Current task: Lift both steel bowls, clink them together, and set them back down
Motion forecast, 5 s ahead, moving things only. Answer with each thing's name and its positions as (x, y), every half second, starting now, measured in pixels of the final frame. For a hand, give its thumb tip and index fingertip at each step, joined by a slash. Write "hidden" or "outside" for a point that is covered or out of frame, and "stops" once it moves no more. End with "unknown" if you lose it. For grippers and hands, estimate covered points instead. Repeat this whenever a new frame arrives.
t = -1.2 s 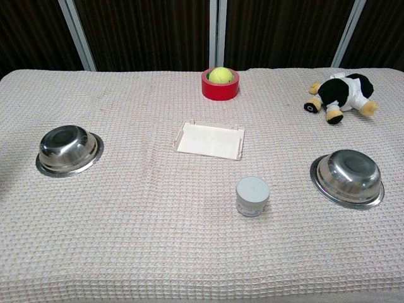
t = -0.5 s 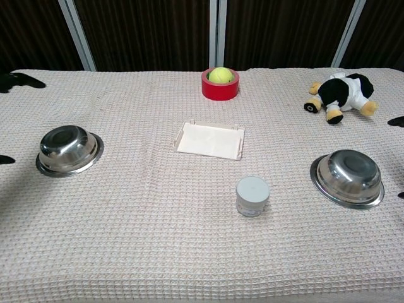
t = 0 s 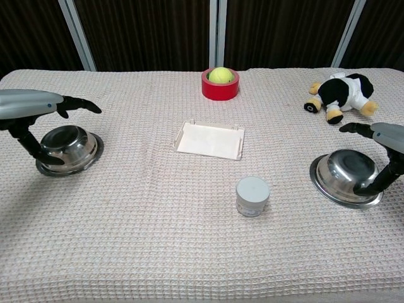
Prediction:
steel bowl: (69, 151) (69, 152) (69, 153) (70, 136) (88, 70) (124, 30) (149, 26) (135, 22) (134, 20) (104, 44) (67, 100)
steel bowl: (347, 179) (345, 178) (344, 176) (343, 163) (323, 81) (261, 29) (197, 26) (196, 21) (174, 21) (223, 40) (330, 110)
left robot hand: (64, 163)/(101, 112) (65, 166)/(99, 124) (63, 167)/(93, 134) (65, 150)/(92, 116) (87, 77)/(97, 44) (128, 24)/(124, 0) (154, 9)/(149, 0) (140, 7)/(136, 0) (139, 3)/(135, 0) (104, 42)/(108, 15) (64, 116)/(86, 74)
right robot hand: (355, 192)/(339, 129) (350, 196)/(334, 136) (347, 198)/(330, 142) (345, 182)/(329, 133) (320, 95)/(323, 52) (254, 30)/(271, 0) (193, 14)/(206, 0) (193, 7)/(207, 0) (168, 6)/(184, 0) (214, 45)/(229, 13) (330, 134)/(326, 75)

